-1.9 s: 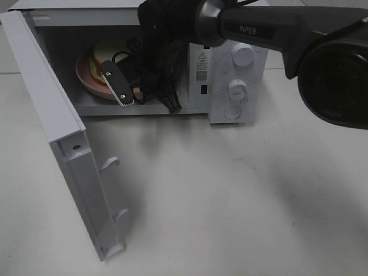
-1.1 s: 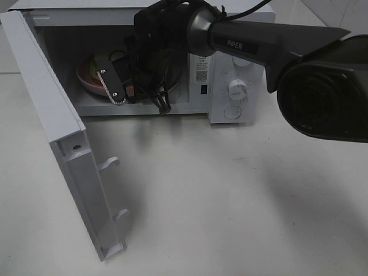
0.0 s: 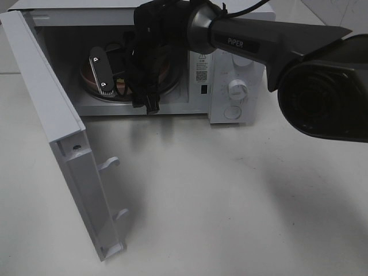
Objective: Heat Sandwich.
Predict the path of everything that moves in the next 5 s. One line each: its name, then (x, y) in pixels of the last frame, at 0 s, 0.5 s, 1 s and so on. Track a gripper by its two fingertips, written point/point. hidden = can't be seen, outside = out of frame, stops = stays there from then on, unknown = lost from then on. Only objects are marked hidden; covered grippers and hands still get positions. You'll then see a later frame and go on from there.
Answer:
right gripper: (129, 92)/(129, 74) (133, 96)/(132, 68) (143, 107)/(141, 69) (153, 118)/(151, 70) (169, 132)/(168, 78) (189, 149)/(190, 89) (210, 166)/(211, 100) (230, 178)/(234, 109) (252, 186)/(276, 120) (295, 204)/(330, 136) (329, 220)/(367, 148)

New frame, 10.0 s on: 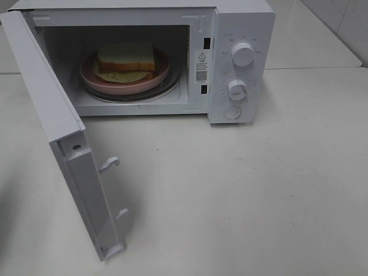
white microwave door: (62, 131) (62, 131) (66, 129) (93, 112) (116, 88) (117, 73) (117, 71) stops
left gripper: outside outside (17, 120)/(20, 125) (56, 98)/(59, 103) (97, 79)/(100, 83) (139, 59)/(143, 61) (167, 58)/(171, 60) (177, 55)/(182, 58) (183, 52)/(187, 54) (178, 61)/(182, 63) (156, 87)/(161, 91)

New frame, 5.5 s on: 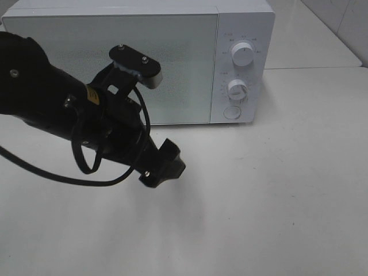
left gripper: (135, 114)/(140, 118) (91, 119)/(97, 123) outside outside outside outside outside outside outside outside outside

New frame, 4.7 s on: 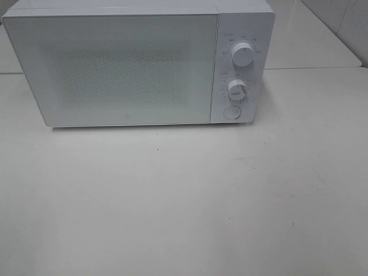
right gripper: outside outside outside outside outside outside outside (319, 70)/(366, 71) (285, 78)/(333, 79) (254, 100)/(304, 101) (235, 111)/(285, 111)

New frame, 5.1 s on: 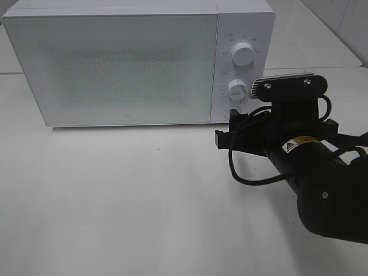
right gripper: (232, 113)/(282, 112) (232, 112)/(282, 112) (233, 108)/(281, 115) (233, 97)/(277, 105) (227, 90)/(268, 95) (217, 87)/(256, 90) (216, 90)/(254, 91) (222, 89)/(250, 91) (228, 88)/(246, 90) (228, 86)/(245, 92) (229, 85)/(244, 93)

